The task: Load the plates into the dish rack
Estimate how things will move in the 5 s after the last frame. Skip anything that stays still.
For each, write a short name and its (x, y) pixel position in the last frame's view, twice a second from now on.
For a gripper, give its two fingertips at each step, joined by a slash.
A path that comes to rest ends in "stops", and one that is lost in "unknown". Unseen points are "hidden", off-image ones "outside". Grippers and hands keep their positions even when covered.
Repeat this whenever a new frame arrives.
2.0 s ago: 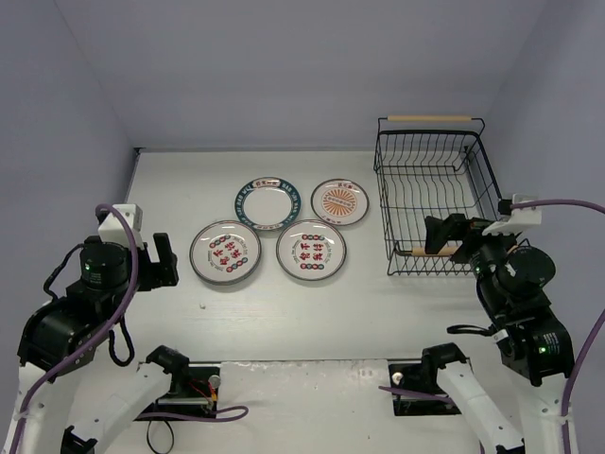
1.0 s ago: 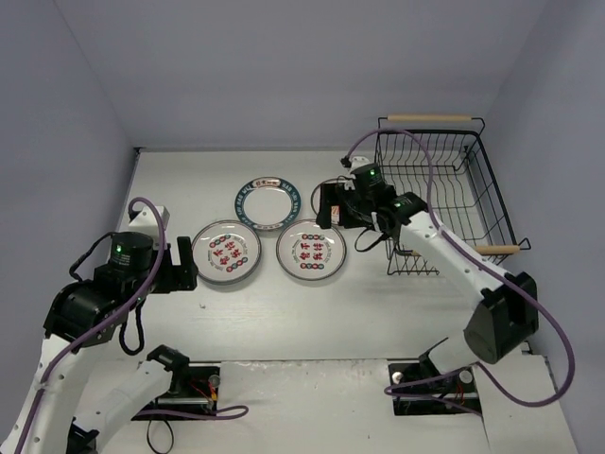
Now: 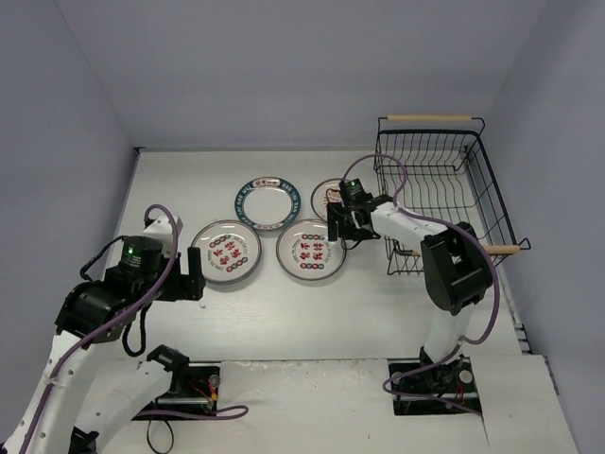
white plate with red characters: (311, 251) (302, 254) (313, 232) (358, 150) (446, 139) (460, 144) (460, 150) (462, 160) (468, 168) (470, 172) (471, 173)
robot's left gripper: (167, 278)/(204, 280) (172, 275)/(208, 278) (173, 273)/(209, 276) (176, 264)/(212, 268) (177, 258)/(213, 262) (186, 245)/(221, 249) (193, 247)/(227, 252) (199, 241)/(232, 246) (202, 241)/(235, 245) (202, 241)/(235, 245) (202, 246)/(235, 249)
robot's right gripper: (331, 240)/(353, 239) (327, 247)/(335, 246) (330, 225)/(334, 224) (390, 130)/(395, 128) (470, 126)/(475, 124) (482, 134)/(487, 133) (483, 136)/(488, 135) (483, 148)/(487, 146) (490, 155)/(494, 154) (485, 161)/(489, 160) (470, 164)/(491, 160)

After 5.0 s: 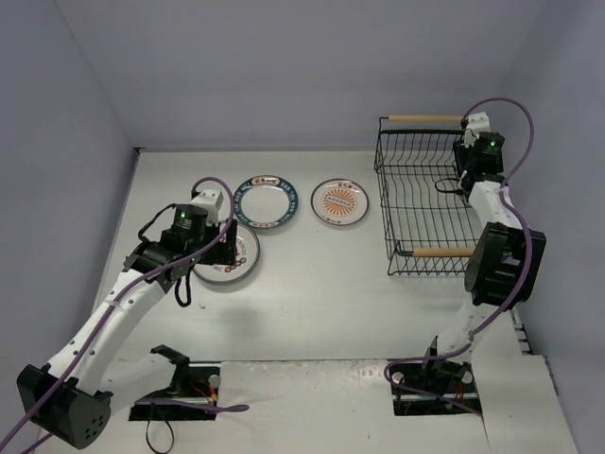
white plate with red characters: (224, 252) (224, 252) (224, 252) (224, 252) (228, 251) (233, 251) (242, 253) (249, 253) (252, 250) (275, 219) (400, 129)
robot's left gripper: (202, 246)/(235, 250) (197, 251)/(229, 248) (179, 264)/(204, 253) (180, 266)/(202, 258) (191, 263)/(197, 261) (192, 258)/(197, 256) (205, 259)/(209, 258) (213, 260)/(216, 259) (213, 262)/(217, 261) (195, 249)/(215, 241) (174, 260)/(202, 250)
robot's right gripper: (469, 164)/(491, 160) (452, 129)/(489, 124) (347, 156)/(377, 151) (323, 187)/(350, 182) (306, 202)/(332, 195) (296, 214)/(320, 208) (286, 220)/(308, 216) (274, 242)/(293, 242) (277, 247)/(279, 247) (294, 204)/(297, 202) (430, 129)/(436, 128)

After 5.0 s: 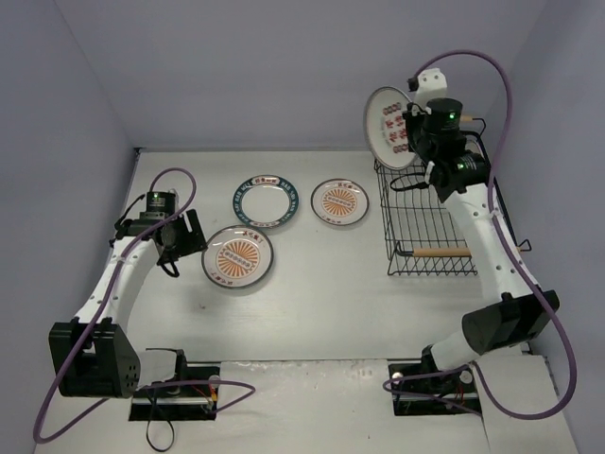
white plate with red characters: (392, 128) (454, 140) (458, 156) (459, 170) (463, 174) stops
large orange sunburst plate: (237, 256) (237, 256) (237, 256) (237, 256) (237, 256) (237, 256) (237, 256) (246, 257) (246, 255) (259, 253) (266, 250)
white plate with bold red characters: hidden hidden hidden hidden hidden hidden hidden (248, 258) (252, 260) (261, 261) (263, 262)
robot's left gripper: (176, 258)/(203, 249) (172, 264)/(201, 254) (174, 267)/(202, 257) (175, 268)/(203, 259) (176, 270)/(204, 260) (182, 273)/(206, 264) (199, 272)/(217, 267) (208, 264)/(213, 262) (208, 256)/(213, 255) (223, 251)/(227, 250) (231, 244)/(234, 243)
robot's right gripper: (415, 128)/(420, 127) (475, 139)/(480, 138) (479, 154)/(483, 153) (476, 167)/(481, 166) (466, 166)/(482, 163) (434, 138)/(466, 133) (372, 159)/(402, 154) (325, 199)/(351, 193) (294, 224)/(317, 220) (286, 238)/(306, 236) (289, 236)/(308, 233)

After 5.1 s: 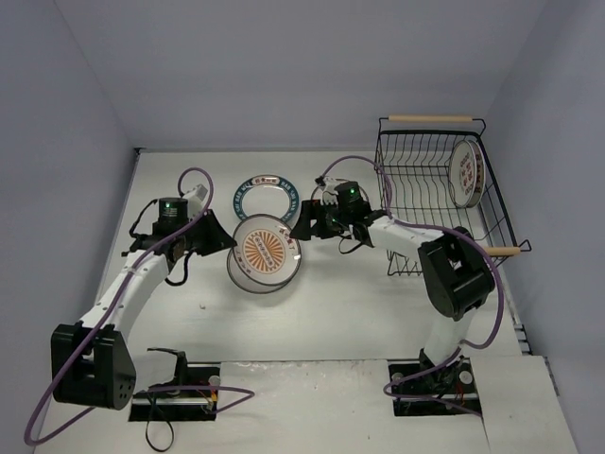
large orange sunburst plate: (267, 250) (271, 236) (282, 212) (390, 155) (449, 149) (453, 162) (455, 171) stops
white plate with bold red characters: (263, 262) (263, 262) (263, 262) (263, 262) (263, 262) (263, 262) (263, 262) (263, 262) (266, 261) (276, 259) (280, 241)
robot's left gripper: (232, 242)/(235, 241) (235, 228)/(238, 227) (216, 230)/(235, 223) (193, 246)/(221, 240) (192, 252)/(220, 248) (193, 253)/(221, 249) (197, 256)/(225, 251) (204, 265)/(230, 261) (222, 275)/(240, 270) (244, 261)/(247, 260) (248, 231)/(251, 230)
robot's right gripper: (291, 235)/(309, 232) (291, 235)/(298, 233) (312, 209)/(315, 208) (420, 125)/(426, 124) (467, 158)/(471, 157) (472, 165)/(476, 164) (464, 176)/(469, 175) (448, 169)/(478, 167) (425, 147)/(462, 147) (390, 186)/(420, 184) (351, 196)/(373, 191)

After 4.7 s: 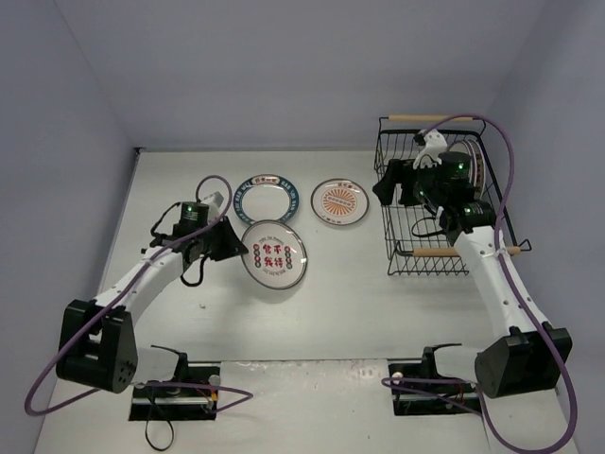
white plate with bold red characters: (274, 254) (286, 227) (291, 206) (342, 163) (400, 156) (438, 164) (444, 171) (449, 174) stops
robot's left gripper: (243, 251)/(246, 249) (252, 217)/(255, 216) (256, 207)/(258, 206) (227, 215)/(251, 208) (199, 242)/(228, 236) (199, 244)/(228, 239) (200, 245)/(229, 240) (208, 232)/(236, 226) (217, 220)/(243, 214) (230, 211)/(242, 209) (232, 210)/(237, 209)
robot's right gripper: (374, 188)/(401, 184) (338, 201)/(356, 196) (320, 207)/(323, 206) (350, 171)/(353, 170) (453, 153)/(458, 152) (457, 168)/(461, 167) (453, 172)/(457, 171) (442, 166)/(468, 164) (440, 145)/(476, 146) (411, 176)/(443, 175) (404, 178)/(435, 177)

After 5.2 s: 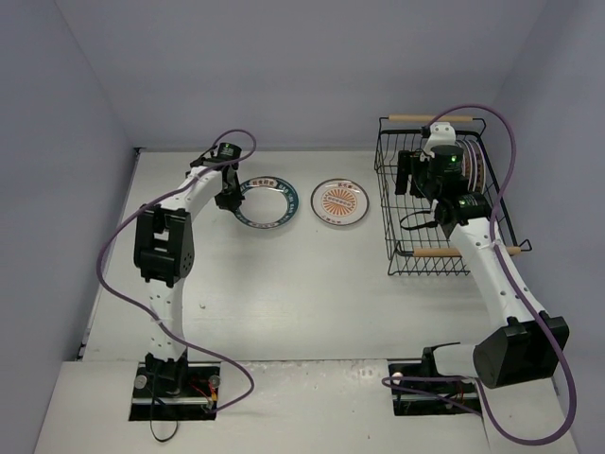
teal-rimmed plate: (265, 202) (245, 219) (241, 236) (242, 248) (242, 248) (247, 247) (254, 240) (257, 217) (274, 199) (290, 192) (368, 159)
robot's left gripper: (231, 210)/(235, 209) (210, 217)/(214, 216) (202, 246)/(207, 245) (208, 252)/(217, 248) (194, 254)/(211, 244) (210, 246)/(223, 239) (223, 240)/(225, 239) (224, 217)/(226, 215) (239, 190)/(240, 189) (249, 193)/(254, 189) (200, 225)/(222, 215)
robot's right gripper: (401, 178)/(433, 177) (396, 178)/(428, 176) (389, 177)/(419, 175) (385, 181)/(415, 178) (380, 190)/(409, 187) (374, 191)/(402, 186) (370, 193)/(398, 187) (342, 187)/(367, 179) (297, 193)/(315, 187) (301, 186)/(304, 185) (395, 144)/(400, 143)

